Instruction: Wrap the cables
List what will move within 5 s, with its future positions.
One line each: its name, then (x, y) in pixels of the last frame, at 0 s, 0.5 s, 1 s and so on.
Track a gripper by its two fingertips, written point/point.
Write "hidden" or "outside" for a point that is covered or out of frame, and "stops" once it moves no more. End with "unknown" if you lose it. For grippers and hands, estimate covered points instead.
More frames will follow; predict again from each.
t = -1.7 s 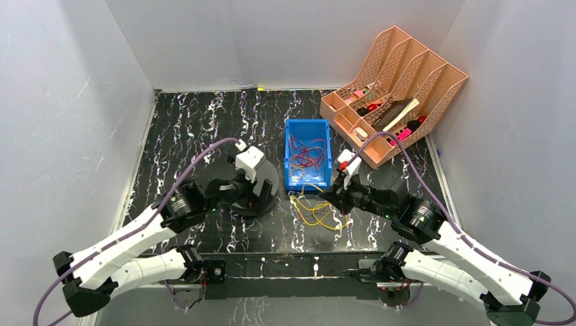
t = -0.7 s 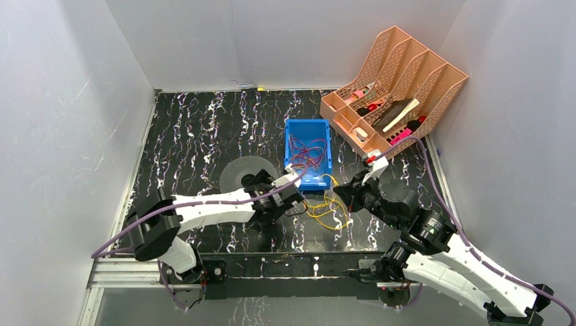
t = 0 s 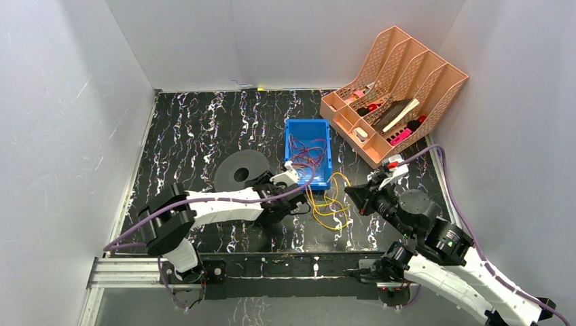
black spool: (242, 176) (245, 188) (251, 197) (259, 198) (261, 197) (259, 200) stops
yellow cable: (329, 204) (325, 206) (321, 206) (317, 206) (313, 206) (309, 204) stops
robot's left gripper: (248, 183)/(252, 186) (243, 177)/(243, 177) (241, 190)/(241, 190) (246, 196)/(247, 196) (239, 194)/(251, 197) (230, 188)/(250, 194) (236, 180)/(257, 189) (236, 178)/(254, 185) (242, 185)/(255, 191) (243, 189)/(250, 192) (247, 191)/(247, 191)
robot's right gripper: (346, 188)/(346, 188) (338, 188)/(338, 188) (318, 181)/(318, 181) (306, 183)/(306, 183) (294, 181)/(294, 181) (277, 174)/(277, 174) (267, 183)/(267, 183) (263, 184)/(263, 184) stops

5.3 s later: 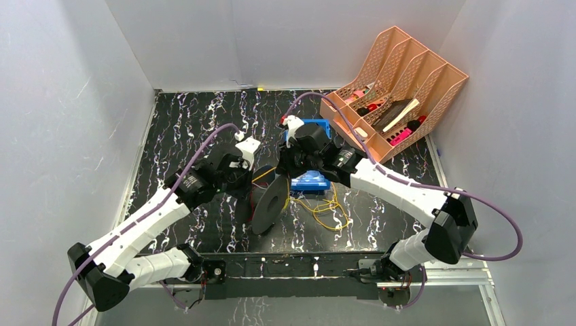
black spool: (261, 200) (255, 194) (255, 183) (253, 175) (250, 173) (252, 169) (248, 175) (253, 192) (259, 193) (263, 181) (261, 159)
yellow cable: (309, 202) (307, 198) (303, 192) (297, 182) (295, 181) (296, 181) (298, 177) (309, 178) (316, 188) (311, 195) (292, 197)
robot's left gripper: (250, 187)/(250, 187) (243, 181)/(243, 181) (239, 171)/(239, 171) (234, 163)/(234, 163) (232, 164)/(232, 164) (232, 158)/(233, 158) (230, 164)/(230, 164) (238, 182)/(238, 182) (245, 185)/(245, 185) (242, 163)/(242, 163) (237, 147)/(237, 147)
robot's right gripper: (278, 170)/(280, 169) (302, 177)/(312, 172) (302, 192)/(315, 186) (304, 195)/(317, 188) (307, 197)/(307, 197) (306, 204)/(306, 204) (318, 186)/(318, 186) (345, 173)/(345, 173) (345, 188)/(345, 188) (319, 200)/(319, 200) (290, 222)/(290, 222)

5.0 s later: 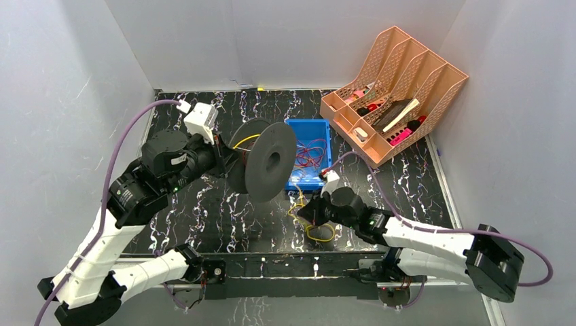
black spool: (262, 159) (250, 152) (243, 163) (241, 181) (255, 192) (265, 197) (266, 205) (266, 193) (258, 176) (256, 168) (256, 166)
yellow cable: (294, 195) (272, 213) (264, 221) (265, 209) (281, 196) (291, 198) (293, 198) (287, 194) (282, 192) (278, 196) (278, 196)
robot's left gripper: (239, 151)/(239, 151) (230, 145)/(230, 145) (228, 158)/(228, 158) (231, 172)/(231, 172) (243, 184)/(243, 184) (253, 187)/(253, 187) (252, 189)/(252, 189) (243, 175)/(243, 175) (231, 160)/(231, 160) (233, 157)/(233, 157) (234, 154)/(234, 154)
robot's right gripper: (299, 212)/(299, 212) (270, 233)/(270, 233) (256, 220)/(256, 220) (264, 189)/(264, 189) (291, 162)/(291, 162) (301, 178)/(303, 177) (306, 189)/(308, 188) (311, 197)/(313, 196) (317, 198)/(320, 197) (297, 197)/(309, 190) (281, 206)/(290, 196)

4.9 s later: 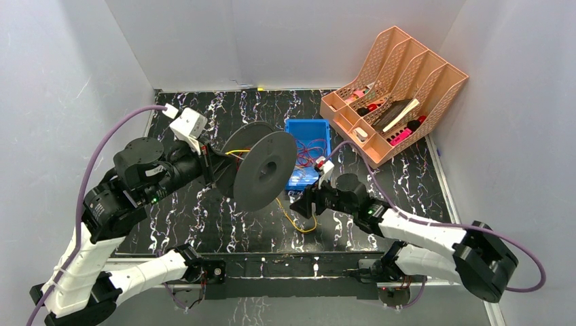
black spool: (256, 167) (256, 163) (253, 156) (241, 149) (235, 163) (243, 186) (253, 199) (260, 199) (262, 199) (261, 196) (262, 194)
yellow cable: (278, 196) (278, 195) (279, 196) (262, 220) (259, 223) (275, 200) (293, 183) (293, 197) (279, 205) (270, 213) (268, 206)
robot's left gripper: (234, 156)/(234, 156) (233, 153)/(233, 153) (229, 148)/(229, 148) (220, 139)/(220, 139) (222, 143)/(222, 143) (225, 159)/(225, 159) (241, 175)/(241, 175) (248, 181)/(248, 181) (251, 182)/(251, 182) (247, 178)/(247, 178) (248, 177)/(248, 177)
robot's right gripper: (290, 205)/(301, 196) (277, 207)/(284, 198) (275, 209)/(276, 209) (274, 233)/(274, 233) (254, 247)/(254, 247) (250, 213)/(250, 213) (275, 166)/(275, 166) (305, 169)/(305, 169) (298, 193)/(299, 192) (299, 206)/(304, 201) (307, 211)/(316, 204)

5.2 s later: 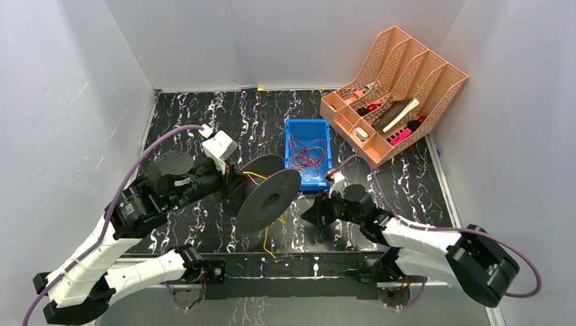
black spool: (263, 194) (264, 191) (265, 188) (266, 187) (265, 182) (258, 170) (239, 154) (224, 149) (227, 167) (234, 186) (245, 197)
yellow cable: (268, 211) (270, 207) (271, 204) (271, 200) (271, 196) (271, 190) (264, 190) (254, 201) (255, 209) (259, 201) (269, 187)
robot's left gripper: (249, 175)/(249, 175) (249, 173)/(249, 173) (250, 169)/(250, 169) (250, 169)/(251, 169) (250, 165)/(250, 165) (233, 150)/(233, 150) (216, 141)/(216, 141) (211, 139)/(211, 139) (218, 152)/(218, 152) (231, 168)/(231, 168) (247, 180)/(247, 180)
robot's right gripper: (301, 215)/(311, 210) (290, 214)/(299, 211) (275, 212)/(283, 210) (271, 213)/(276, 212) (267, 215)/(268, 215) (277, 228)/(277, 228) (264, 230)/(264, 230) (266, 242)/(266, 242) (262, 225)/(262, 225) (270, 197)/(270, 197) (287, 170)/(287, 170)

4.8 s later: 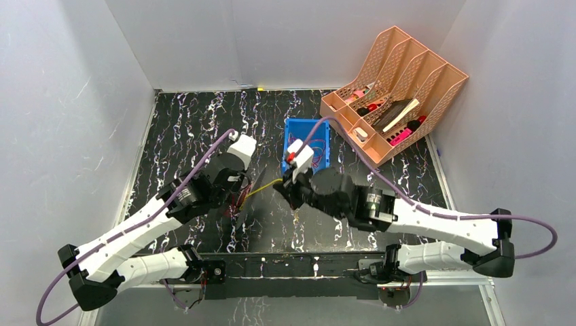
black spool: (241, 195) (251, 202) (258, 206) (259, 208) (258, 206) (258, 204) (261, 202) (268, 192) (277, 182) (274, 176) (254, 169)
yellow cable: (265, 190) (277, 183) (280, 194) (273, 193) (271, 191) (270, 189) (267, 188) (268, 180) (273, 172) (266, 167) (246, 162)
robot's left gripper: (236, 171)/(236, 171) (249, 182)/(249, 182) (255, 187)/(255, 187) (253, 187)/(253, 187) (252, 183)/(252, 183) (252, 183)/(252, 183) (254, 182)/(254, 182) (258, 166)/(258, 166) (263, 155)/(263, 155) (254, 152)/(254, 152) (227, 151)/(228, 151)
robot's right gripper: (275, 184)/(275, 184) (291, 173)/(291, 173) (295, 198)/(295, 198) (294, 205)/(297, 203) (297, 201)/(303, 193) (304, 195)/(305, 194) (305, 202)/(305, 202) (294, 214)/(294, 214) (287, 214)/(287, 214) (278, 210)/(278, 210) (258, 199)/(258, 199)

